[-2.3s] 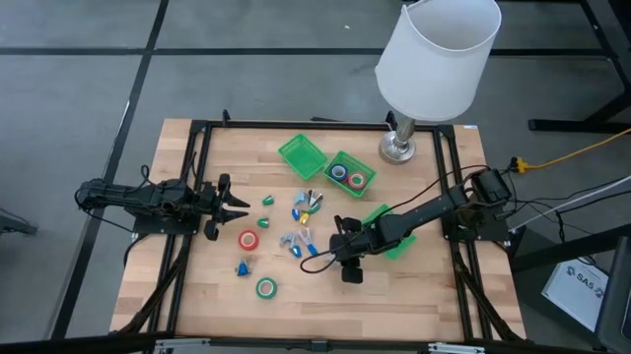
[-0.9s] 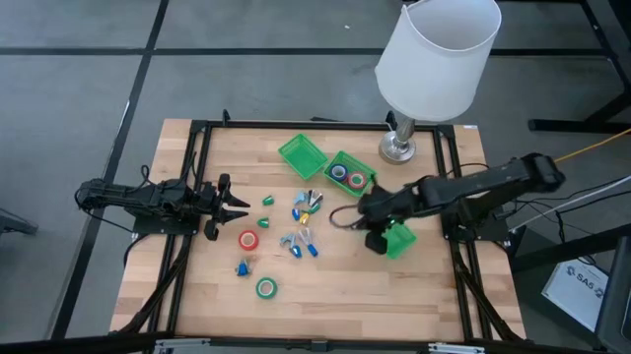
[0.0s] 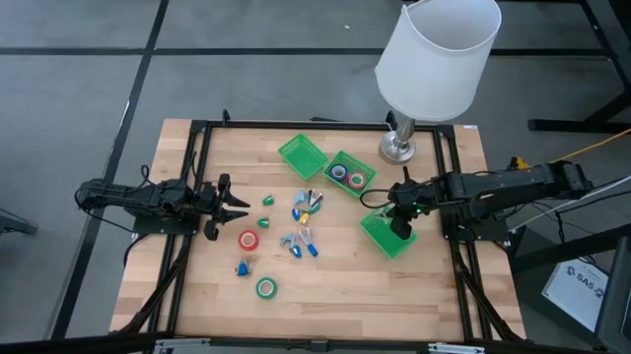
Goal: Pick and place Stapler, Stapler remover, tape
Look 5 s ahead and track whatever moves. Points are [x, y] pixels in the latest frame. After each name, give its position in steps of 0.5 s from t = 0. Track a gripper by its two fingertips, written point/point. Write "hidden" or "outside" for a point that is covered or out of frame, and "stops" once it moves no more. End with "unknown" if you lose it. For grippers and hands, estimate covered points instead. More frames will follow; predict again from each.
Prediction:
robot's right gripper: [387, 215]/[388, 214] [388, 217]/[388, 217] [388, 224]/[389, 217] [372, 219]/[371, 205] [347, 202]/[344, 188] [322, 195]/[319, 184] [318, 202]/[316, 193] [310, 197]/[308, 189] [310, 197]/[307, 188] [322, 203]/[318, 195] [321, 203]/[318, 195]

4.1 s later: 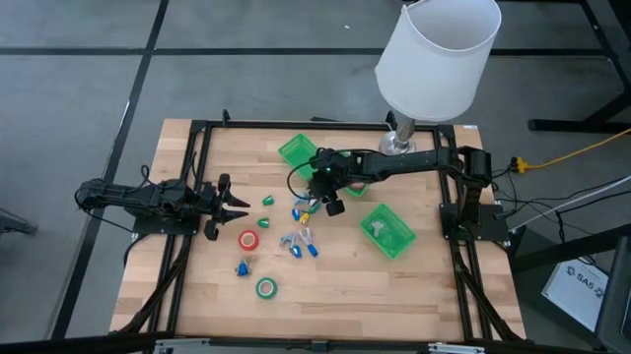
black staple remover: [314, 198] [314, 198] [314, 199] [314, 199] [317, 197] [340, 194] [367, 205] [386, 219] stops
robot's right gripper: [311, 197]/[308, 189] [321, 201]/[318, 193] [321, 204]/[318, 196] [320, 200]/[319, 198] [319, 197]/[319, 195] [337, 191]/[336, 189] [371, 206]/[371, 204] [391, 228]/[391, 226] [397, 230]/[397, 228] [391, 229]/[391, 227] [387, 227]/[387, 224]

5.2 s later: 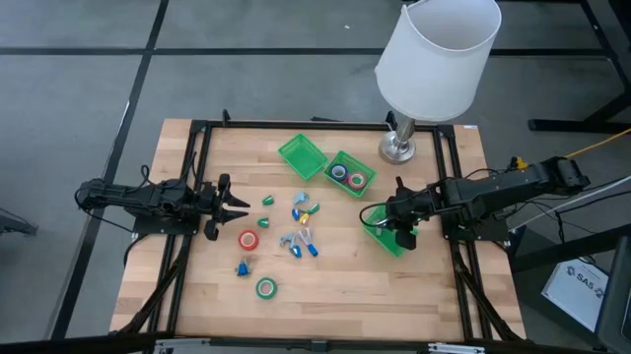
robot's right gripper: [387, 227]/[387, 224] [385, 227]/[385, 224] [383, 223]/[383, 219] [383, 225]/[383, 217] [379, 224]/[379, 215] [362, 208]/[361, 199] [314, 201]/[312, 192] [299, 205]/[296, 197] [301, 204]/[298, 196] [310, 203]/[307, 195] [315, 195]/[311, 188]

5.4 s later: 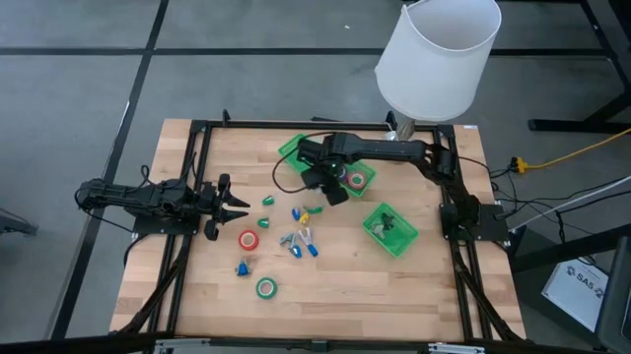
robot's right gripper: [324, 191]/[320, 184] [322, 195]/[318, 188] [322, 195]/[318, 188] [328, 191]/[325, 184] [333, 194]/[332, 189] [329, 198]/[328, 196] [331, 189]/[330, 186] [360, 200]/[360, 197] [390, 227]/[390, 224] [393, 228]/[393, 224] [392, 224]/[392, 216]

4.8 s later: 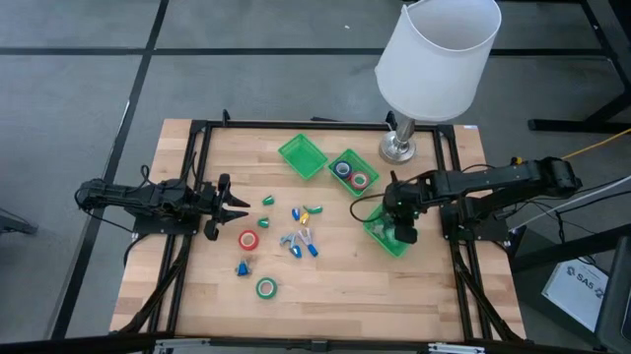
robot's right gripper: [392, 224]/[392, 218] [389, 224]/[389, 216] [377, 215]/[377, 207] [359, 199]/[359, 190] [334, 196]/[335, 187] [318, 209]/[320, 202] [304, 226]/[306, 218] [304, 241]/[306, 232] [309, 252]/[310, 244] [315, 257]/[317, 249] [314, 258]/[317, 251]

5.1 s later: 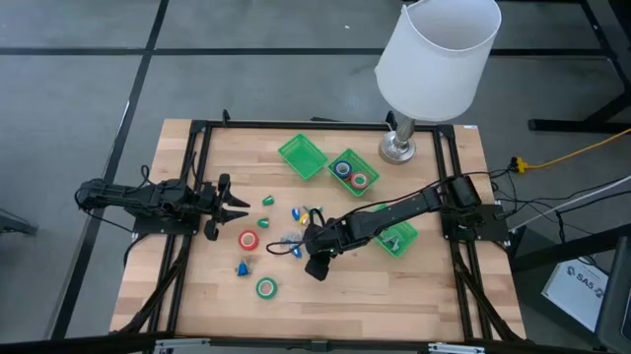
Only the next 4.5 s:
blue mini stapler: hidden hidden hidden hidden hidden hidden [300, 196] [303, 164] [305, 152] hidden
robot's right gripper: [312, 258]/[316, 250] [312, 256]/[315, 248] [306, 240]/[309, 233] [304, 238]/[306, 230] [306, 234]/[307, 230] [301, 229]/[302, 225] [300, 199]/[302, 194] [304, 162]/[306, 158] [305, 154]/[307, 147] [304, 155]/[307, 145]

